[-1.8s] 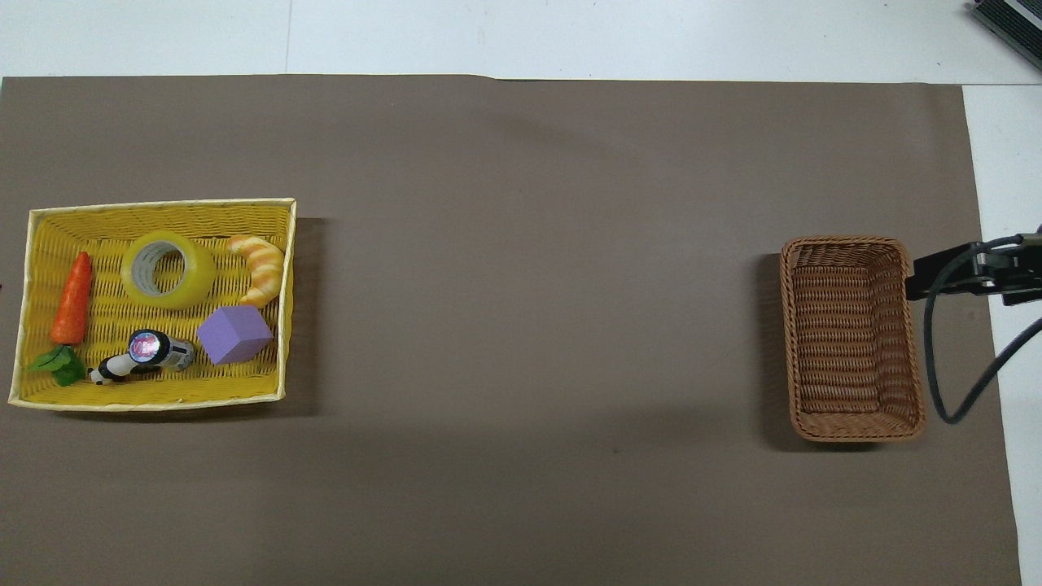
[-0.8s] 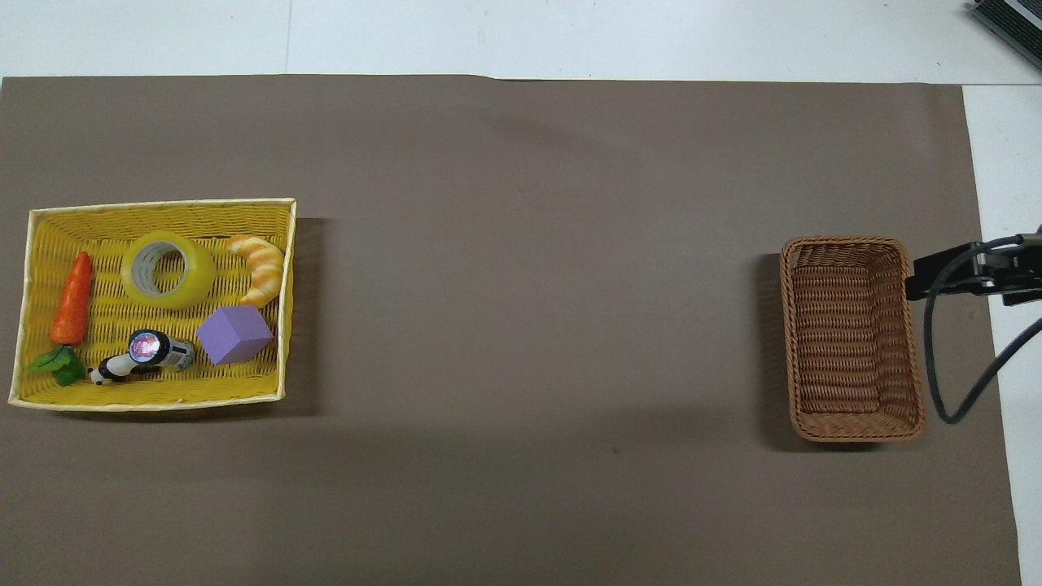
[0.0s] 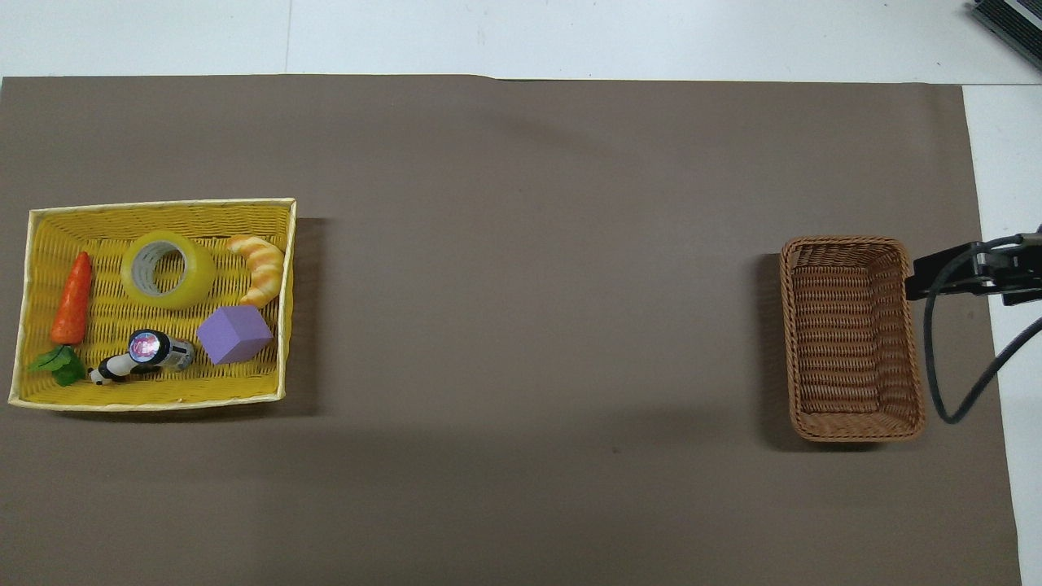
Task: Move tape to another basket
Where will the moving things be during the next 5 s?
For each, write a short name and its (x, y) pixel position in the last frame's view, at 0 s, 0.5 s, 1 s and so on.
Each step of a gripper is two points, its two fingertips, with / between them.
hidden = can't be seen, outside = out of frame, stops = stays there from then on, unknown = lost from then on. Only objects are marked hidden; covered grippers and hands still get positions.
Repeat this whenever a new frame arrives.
yellow tape roll: (168, 270) (168, 270) (168, 270) (168, 270) (168, 270) (168, 270) (168, 270) (165, 270) (172, 270) (279, 272) (385, 283)
robot's left gripper: outside outside outside (41, 251)/outside (97, 238)/(20, 225) (133, 248)/(68, 238) (149, 264)/(94, 259) (141, 272)/(127, 271) (139, 265)/(125, 263) (264, 271)/(250, 271) (368, 281)/(355, 282)
robot's right gripper: (1004, 293)/(914, 289) (1004, 293)/(914, 289) (1004, 293)/(914, 289) (1004, 293)/(914, 289) (1004, 293)/(914, 289) (1004, 293)/(914, 289) (1005, 294)/(915, 289) (1009, 294)/(919, 288) (1003, 294)/(913, 288) (921, 293)/(849, 283) (776, 287)/(726, 269)

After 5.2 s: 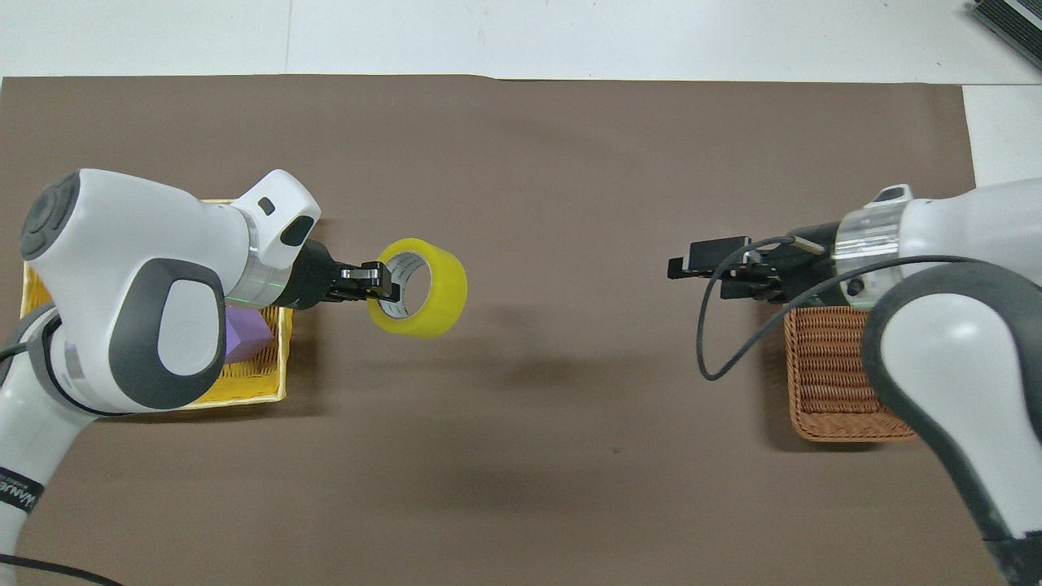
yellow tape roll: (417, 288) (453, 306) (459, 308) (459, 309) (460, 309) (461, 309) (464, 306) (478, 299) (569, 283) (683, 273) (786, 286)
robot's left gripper: (394, 289)/(381, 291) (431, 308)/(418, 310) (437, 311)/(424, 314) (438, 312)/(424, 315) (438, 313)/(424, 315) (438, 314)/(425, 317) (446, 308)/(413, 315) (421, 282)/(361, 290) (268, 215)/(195, 214) (64, 200)/outside outside
robot's right gripper: (723, 289)/(675, 270) (586, 309)/(537, 295) (529, 333)/(480, 316) (529, 333)/(481, 314) (512, 339)/(467, 321) (492, 333)/(464, 321) (495, 330)/(468, 318) (506, 322)/(479, 309) (596, 303)/(570, 288) (714, 290)/(685, 277) (818, 298)/(781, 288)

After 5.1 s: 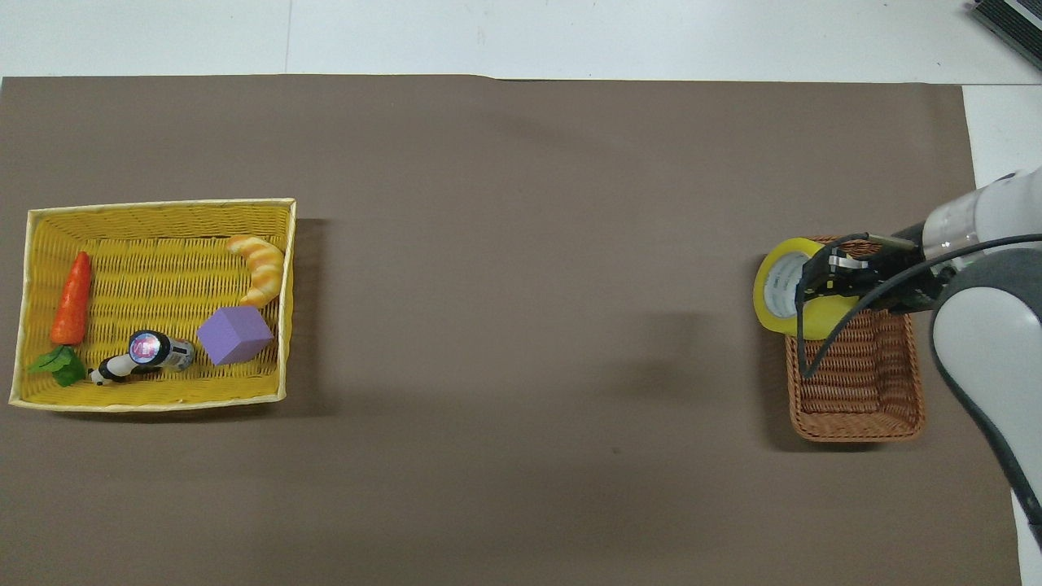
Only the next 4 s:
yellow tape roll: (806, 290) (875, 338) (871, 362) (869, 369) stops
robot's right gripper: (837, 302)/(799, 292) (910, 350)/(870, 341) (903, 372)/(864, 366) (905, 374)/(860, 371) (940, 321)/(871, 319) (948, 280)/(871, 280) (982, 278)/(893, 281) outside/(951, 308) outside/(988, 307)

